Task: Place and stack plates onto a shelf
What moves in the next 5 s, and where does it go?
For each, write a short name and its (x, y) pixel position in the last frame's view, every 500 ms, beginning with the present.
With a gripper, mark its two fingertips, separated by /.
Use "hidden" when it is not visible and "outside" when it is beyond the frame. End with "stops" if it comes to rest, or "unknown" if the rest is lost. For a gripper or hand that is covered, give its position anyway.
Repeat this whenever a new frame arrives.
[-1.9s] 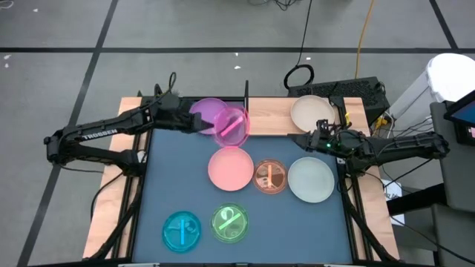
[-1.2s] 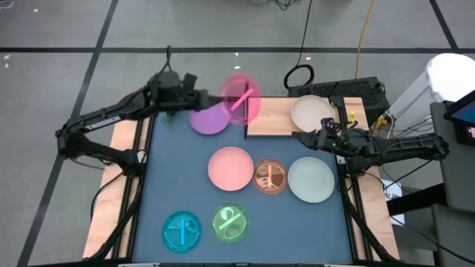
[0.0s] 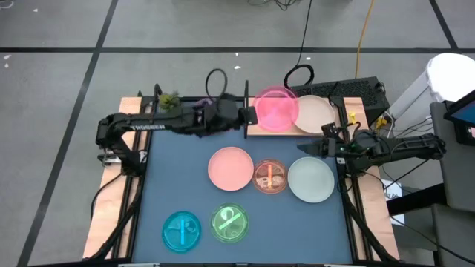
translucent pink plate: (276, 109) (266, 122) (274, 139) (271, 132) (269, 126) (267, 122) stops
robot's left gripper: (253, 113)/(253, 113) (249, 135)/(249, 135) (262, 153)/(262, 153) (262, 144)/(262, 144) (259, 139)/(259, 139) (256, 138)/(256, 138) (255, 136)/(255, 136) (259, 138)/(260, 138) (260, 134)/(261, 133) (263, 141)/(264, 140) (278, 149)/(279, 148)
robot's right gripper: (297, 148)/(296, 148) (307, 160)/(304, 160) (310, 165)/(307, 165) (313, 165)/(309, 165) (314, 165)/(310, 164) (314, 165)/(310, 164) (313, 165)/(310, 164) (313, 165)/(310, 164) (313, 165)/(310, 164) (313, 165)/(310, 164) (307, 161)/(304, 160)

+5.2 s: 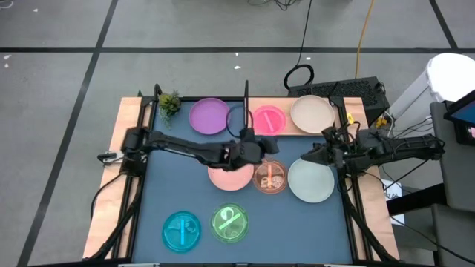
robot's left gripper: (275, 139)/(276, 139) (249, 114)/(250, 115) (231, 108)/(233, 109) (234, 126)/(235, 127) (234, 140)/(235, 141) (230, 143)/(231, 144) (226, 141)/(227, 142) stops
robot's right gripper: (301, 159)/(299, 158) (281, 153)/(281, 153) (272, 141)/(272, 141) (280, 138)/(280, 138) (273, 143)/(273, 143) (270, 139)/(270, 139) (269, 137)/(269, 137) (272, 139)/(272, 139) (270, 136)/(270, 136) stops

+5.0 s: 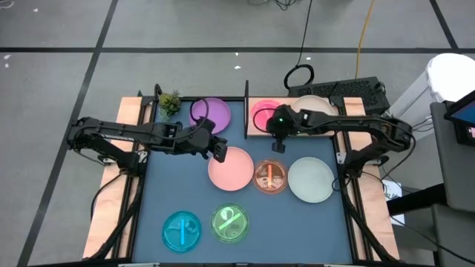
pale green plate: (311, 179) (311, 179) (311, 179) (311, 179) (311, 179) (311, 179) (311, 179) (308, 184) (306, 173) (302, 152) (301, 128)
robot's left gripper: (226, 140)/(227, 141) (226, 140)/(228, 142) (227, 145)/(228, 146) (227, 145)/(228, 146) (227, 157)/(228, 158) (225, 165)/(226, 166) (223, 165)/(224, 166) (221, 162)/(222, 163) (222, 158)/(222, 159) stops
robot's right gripper: (268, 133)/(268, 133) (284, 150)/(284, 150) (303, 187)/(303, 187) (315, 203)/(317, 198) (310, 209)/(310, 200) (311, 205)/(311, 197) (310, 202)/(310, 202) (309, 206)/(309, 206) (308, 198)/(308, 198) (299, 177)/(299, 177) (298, 149)/(298, 149)

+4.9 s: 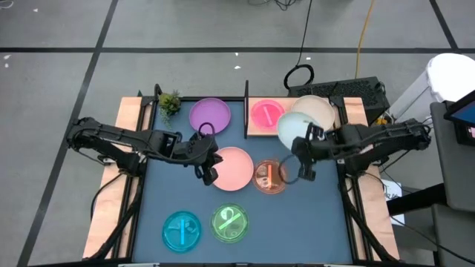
pale green plate: (299, 132) (307, 111) (312, 104) (314, 103) (313, 105) (312, 108) (310, 110) stops
robot's left gripper: (222, 158)/(223, 160) (222, 151)/(223, 153) (222, 146)/(223, 148) stops
robot's right gripper: (297, 154)/(297, 154) (303, 133)/(303, 133) (309, 122)/(309, 122) (306, 122)/(306, 122) (307, 129)/(307, 129) (305, 130)/(305, 130) (304, 127)/(304, 127) (303, 127)/(303, 126) (304, 127)/(304, 126) (305, 136)/(305, 136) (307, 134)/(307, 134)

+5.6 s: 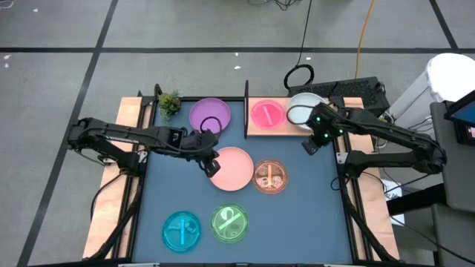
translucent blue plate: (182, 231) (182, 231) (182, 231) (182, 231) (182, 231) (182, 231) (182, 231) (182, 231) (183, 233) (186, 238) (196, 239)
robot's left gripper: (218, 155)/(219, 156) (207, 180)/(208, 181) (190, 201)/(191, 206) (184, 205)/(185, 212) (175, 207)/(175, 216) (174, 207)/(176, 218) (169, 211)/(171, 220) (168, 217)/(170, 222) (169, 219)/(169, 220) (173, 224)/(173, 224) (185, 223)/(185, 223)
robot's right gripper: (305, 146)/(305, 146) (294, 157)/(294, 157) (282, 173)/(282, 173) (279, 181)/(279, 181) (282, 190)/(282, 190) stops

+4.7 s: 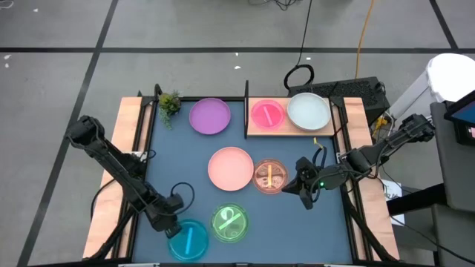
translucent blue plate: (188, 240) (201, 239) (219, 228) (242, 197) (253, 167) (251, 147) (249, 145) (249, 139) (249, 140) stops
robot's left gripper: (177, 225)/(177, 225) (189, 223)/(189, 223) (206, 212)/(206, 212) (227, 184)/(227, 184) (235, 157)/(235, 157) (231, 140)/(231, 140) (229, 140)/(229, 140) (228, 137)/(228, 137) (228, 139)/(228, 139) (228, 139)/(228, 139) (231, 145)/(233, 146)
robot's right gripper: (282, 190)/(282, 190) (282, 190)/(282, 190) (281, 185)/(281, 185) (275, 169)/(275, 168) (275, 162)/(275, 162) (279, 154)/(279, 154) (272, 157)/(273, 157) (271, 156)/(273, 155) (270, 149)/(272, 148) (268, 147)/(268, 147) (268, 147)/(268, 147)

